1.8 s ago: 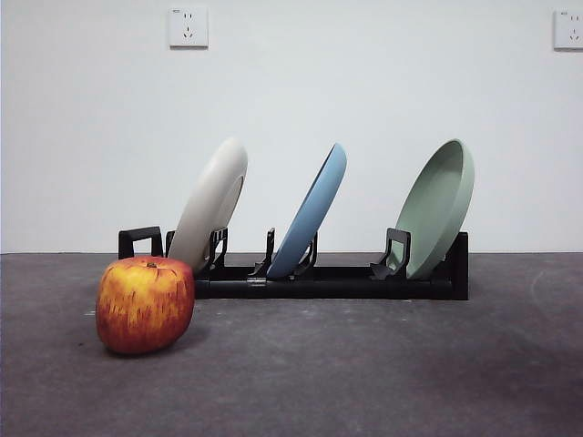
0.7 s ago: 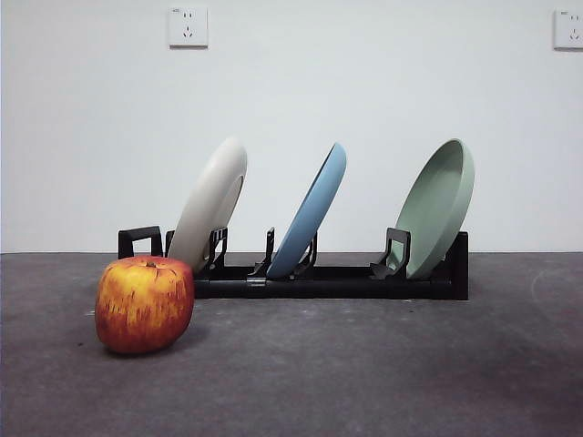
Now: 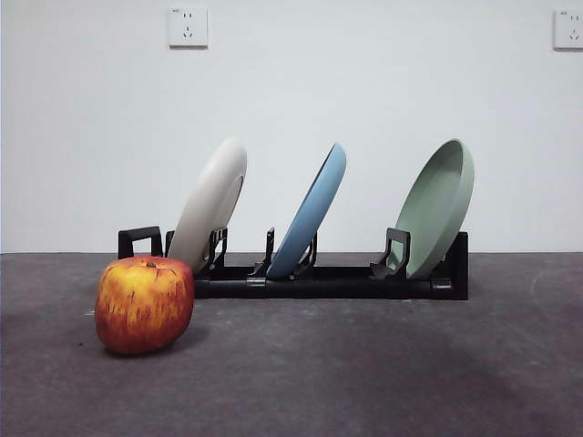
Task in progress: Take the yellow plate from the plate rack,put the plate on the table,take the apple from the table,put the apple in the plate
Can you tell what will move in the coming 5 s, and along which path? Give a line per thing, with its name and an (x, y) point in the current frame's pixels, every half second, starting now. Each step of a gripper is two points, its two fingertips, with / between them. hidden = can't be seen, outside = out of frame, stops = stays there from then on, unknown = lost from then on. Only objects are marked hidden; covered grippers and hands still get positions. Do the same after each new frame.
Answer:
pale cream plate: (209, 207) (209, 207) (209, 207) (209, 207) (209, 207) (209, 207) (213, 178) (244, 108) (323, 168) (390, 285) (380, 331)
left gripper: outside (32, 66)/(29, 72) (120, 93)/(103, 107) (209, 83)/(173, 115) (238, 127)/(201, 152) (235, 143)/(220, 151) (242, 118)/(236, 118) (294, 42)/(289, 42) (399, 125)/(391, 123) (480, 285)/(470, 277) (469, 374)/(441, 351)
right gripper: outside (516, 83)/(519, 88) (486, 64)/(523, 107) (484, 64)/(523, 107) (484, 64)/(523, 107) (484, 64)/(523, 107) (488, 69)/(527, 110) (499, 25)/(541, 56) outside outside outside

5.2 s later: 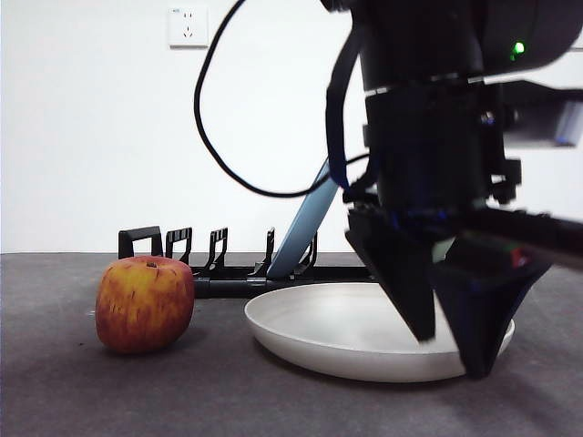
red and yellow apple: (145, 304) (145, 304) (145, 304) (145, 304) (145, 304) (144, 304) (189, 214) (304, 98) (380, 195) (381, 279) (377, 297)
left gripper: (479, 377)/(426, 341) (472, 130)/(412, 129) (266, 13)/(224, 17) outside outside outside outside outside outside outside outside
right gripper: outside outside outside (246, 31)/(321, 67) (126, 156)/(223, 182) (87, 330)/(188, 311) (135, 233)/(229, 225) (254, 106)/(339, 119) (333, 207)/(415, 209) (334, 297)/(415, 290) (325, 325)/(414, 318)

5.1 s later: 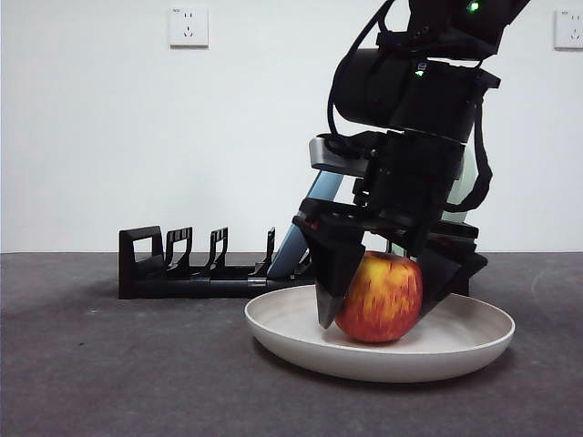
left gripper: outside outside outside outside (191, 126)/(186, 134) (193, 127)/(187, 136) (163, 81)/(158, 88) (111, 1)/(107, 5) outside outside outside
right gripper: (324, 327)/(415, 320) (317, 228)/(401, 235) (351, 55)/(435, 84) (377, 1)/(456, 11) (425, 86)/(450, 100) (437, 143)/(442, 151) (433, 140)/(437, 148) (432, 140)/(437, 148) (432, 140)/(436, 148) (433, 140)/(437, 148) (446, 130)/(451, 138)

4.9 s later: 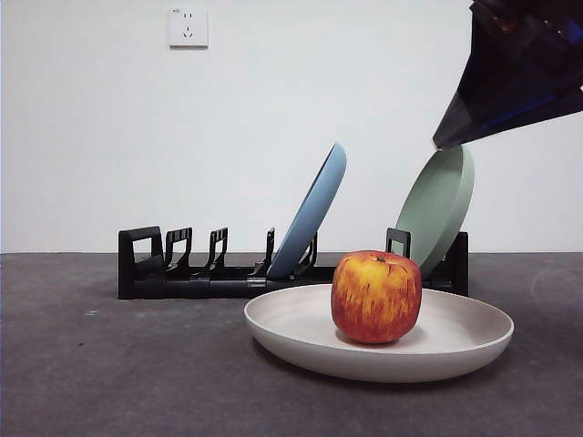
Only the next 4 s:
right gripper: (433, 140)/(437, 148) (499, 89)/(503, 96) outside outside outside outside outside outside outside

